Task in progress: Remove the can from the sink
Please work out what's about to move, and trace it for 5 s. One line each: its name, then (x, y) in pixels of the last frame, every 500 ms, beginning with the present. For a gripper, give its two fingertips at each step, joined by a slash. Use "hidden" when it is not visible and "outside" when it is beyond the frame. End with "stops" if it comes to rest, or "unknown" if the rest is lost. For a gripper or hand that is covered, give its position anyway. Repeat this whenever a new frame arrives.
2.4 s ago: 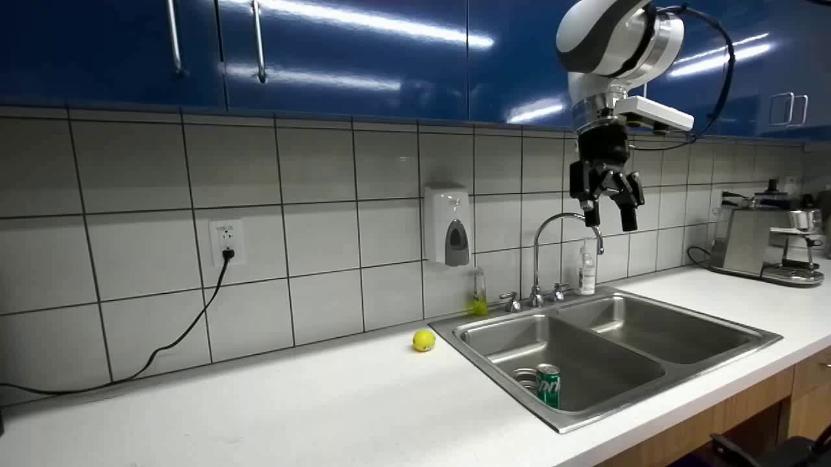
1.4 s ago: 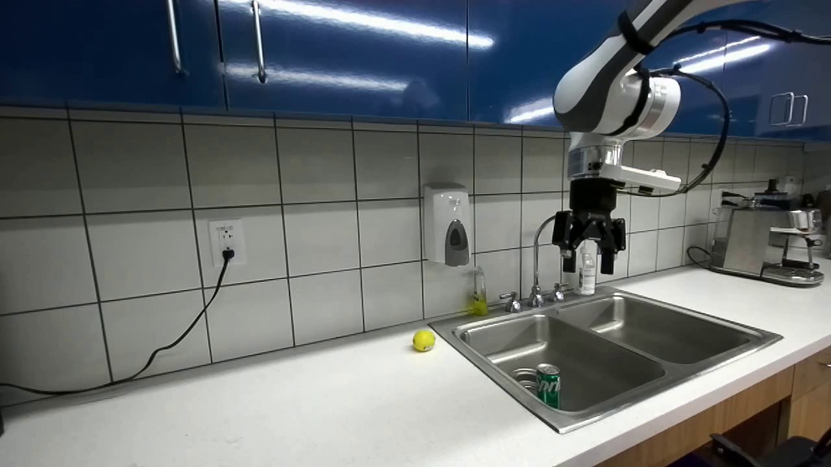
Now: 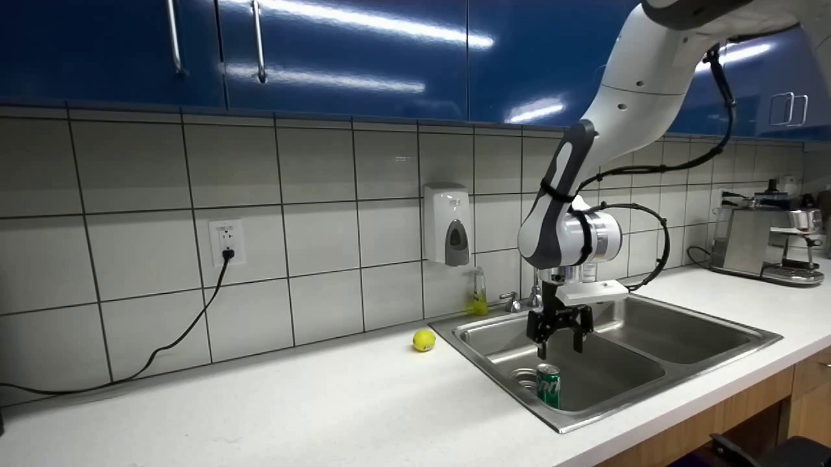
green Sprite can: (548, 388) (548, 388) (548, 388) (548, 388) (548, 388) (551, 389) (554, 388) (550, 377) (542, 348) (537, 343) (533, 337)
gripper: (576, 351)/(544, 358) (569, 362)/(538, 370) (565, 366)/(535, 373) (567, 369)/(536, 376) (566, 373)/(536, 379) (567, 378)/(542, 384) (565, 380)/(544, 385) (559, 371)/(538, 375) (554, 341)/(533, 344) (559, 326)/(539, 331) (549, 320)/(530, 326)

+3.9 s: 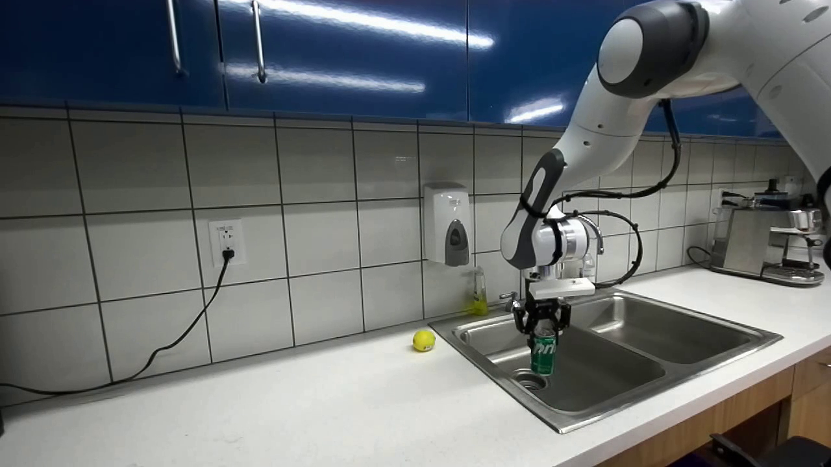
green Sprite can: (543, 349) (538, 343) (533, 338) (524, 337) (495, 356) (470, 375) (455, 397) (449, 401) stops
gripper: (554, 344)/(533, 348) (559, 327)/(539, 332) (551, 321)/(532, 326) (533, 326)/(515, 333) (502, 341)/(486, 351) (478, 359)/(460, 369) (463, 382)/(445, 394) (454, 387)/(436, 399) (457, 381)/(435, 397) (461, 375)/(434, 393) (462, 369)/(435, 386)

